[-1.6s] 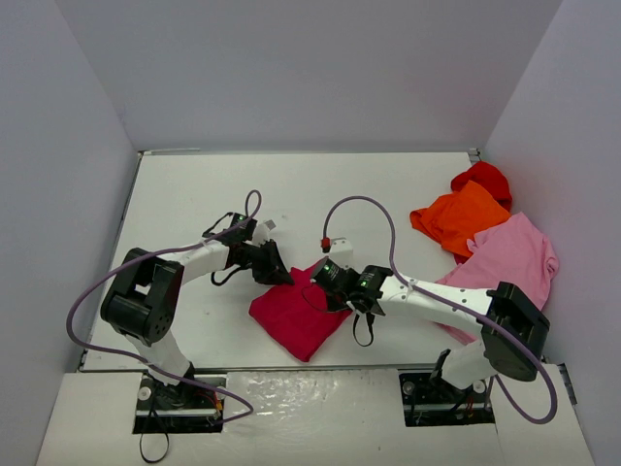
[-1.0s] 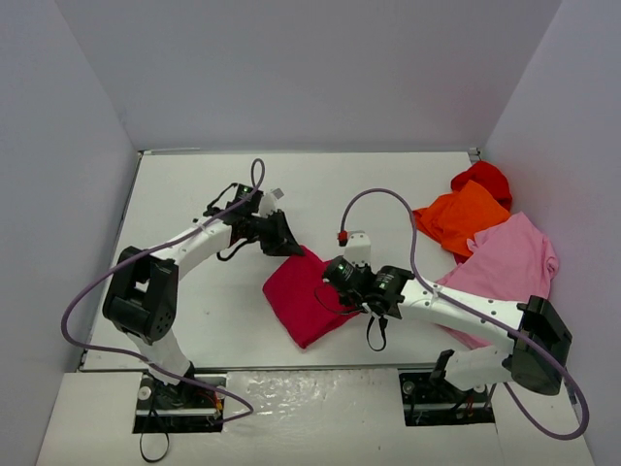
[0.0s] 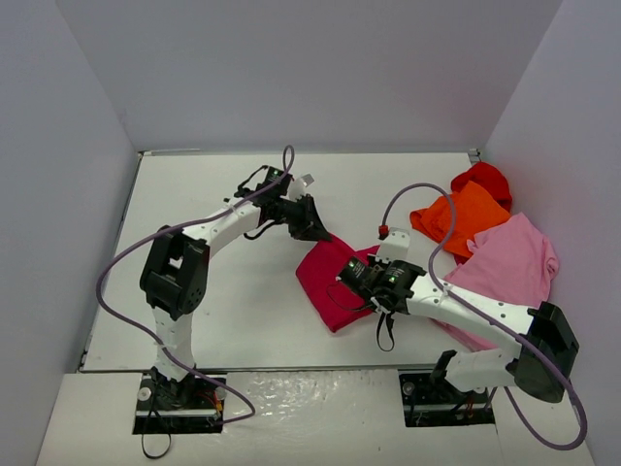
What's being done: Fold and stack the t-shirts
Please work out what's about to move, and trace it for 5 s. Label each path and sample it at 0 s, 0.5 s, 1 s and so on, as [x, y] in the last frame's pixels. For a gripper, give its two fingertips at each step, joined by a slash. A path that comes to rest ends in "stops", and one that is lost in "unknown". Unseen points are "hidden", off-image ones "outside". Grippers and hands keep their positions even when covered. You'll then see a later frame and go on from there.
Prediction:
folded crimson t-shirt: [342, 281] [354, 284] [367, 287] [364, 289] [326, 303] [303, 336] [310, 337] stops
robot's left gripper: [330, 238]/[330, 238] [322, 238]/[326, 235] [305, 258]/[311, 255] [294, 268]/[300, 265] [278, 258]/[285, 255] [268, 263]/[275, 260] [267, 283]/[274, 279] [268, 288]/[275, 284] [271, 288]/[277, 284] [288, 278]/[294, 274] [329, 279]/[335, 275]
robot's right gripper: [383, 282]/[383, 282] [412, 285]/[413, 286] [386, 277]/[416, 285] [351, 283]/[369, 284] [300, 309]/[300, 309] [280, 340]/[304, 333] [319, 308]/[346, 305] [317, 321]/[340, 316] [322, 317]/[322, 317] [322, 317]/[333, 315] [326, 320]/[335, 318]

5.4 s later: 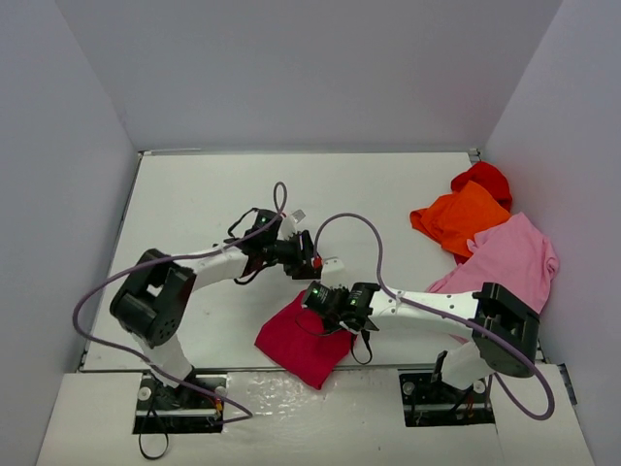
folded crimson t-shirt: [310, 337] [311, 335] [313, 333] [315, 331] [316, 333] [324, 329] [335, 322] [346, 314] [346, 308] [341, 304] [340, 301]
robot's left gripper: [325, 274]/[330, 271] [317, 278]/[322, 276] [321, 283]/[326, 280] [326, 283]/[328, 282] [344, 299]/[344, 299] [340, 307]/[340, 307] [339, 306]/[339, 306] [339, 306]/[339, 306] [340, 305]/[340, 305] [340, 306]/[340, 306] [331, 306]/[331, 306]
robot's right gripper: [331, 320]/[331, 320] [330, 320]/[330, 320] [333, 311]/[333, 311] [334, 309]/[334, 309] [335, 309]/[335, 309] [341, 300]/[341, 300] [363, 285]/[363, 285] [360, 273]/[360, 273] [340, 258]/[340, 258] [316, 267]/[316, 267] [298, 272]/[322, 267]

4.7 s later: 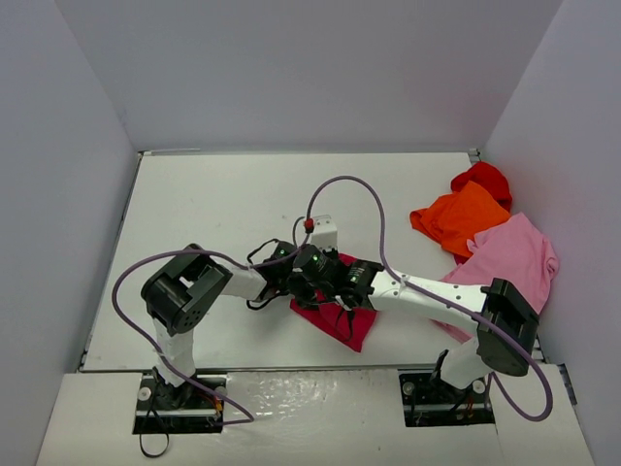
folded crimson t-shirt: [340, 302] [340, 301] [340, 300] [340, 299] [340, 299] [340, 299] [340, 299] [340, 299] [340, 299] [334, 303] [323, 314]
robot's left gripper: [338, 308]/[338, 308] [309, 285]/[312, 284] [284, 287]/[288, 286] [268, 307]/[273, 306] [271, 296]/[276, 295] [208, 270]/[217, 267] [213, 280]/[221, 277] [216, 281]/[224, 279] [221, 282]/[229, 279] [227, 283]/[235, 281] [229, 282]/[237, 280]
robot's right gripper: [311, 270]/[314, 270] [287, 255]/[313, 252] [267, 259]/[292, 257] [258, 276]/[281, 274] [277, 274]/[294, 275] [336, 292]/[359, 294] [302, 302]/[325, 298] [304, 306]/[323, 302] [322, 292]/[322, 292] [313, 298]/[313, 298] [293, 324]/[311, 318]

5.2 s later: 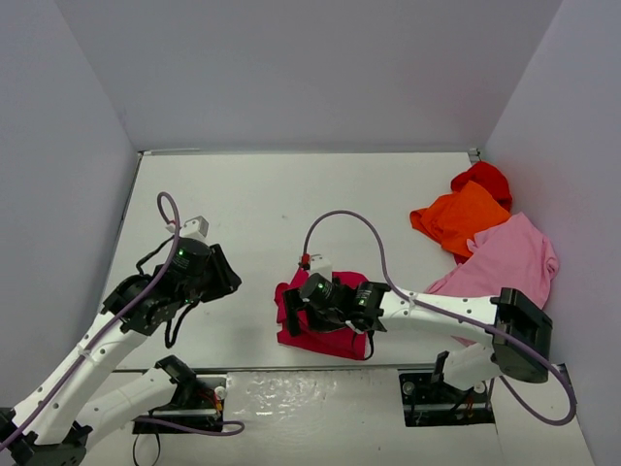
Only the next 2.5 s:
robot's left gripper: [230, 282]/[238, 280] [241, 284]/[248, 281] [250, 290]/[257, 288] stops
robot's right gripper: [289, 327]/[320, 318] [318, 304]/[318, 304] [283, 321]/[283, 321] [288, 333]/[288, 333] [279, 314]/[279, 314] [289, 323]/[289, 323]

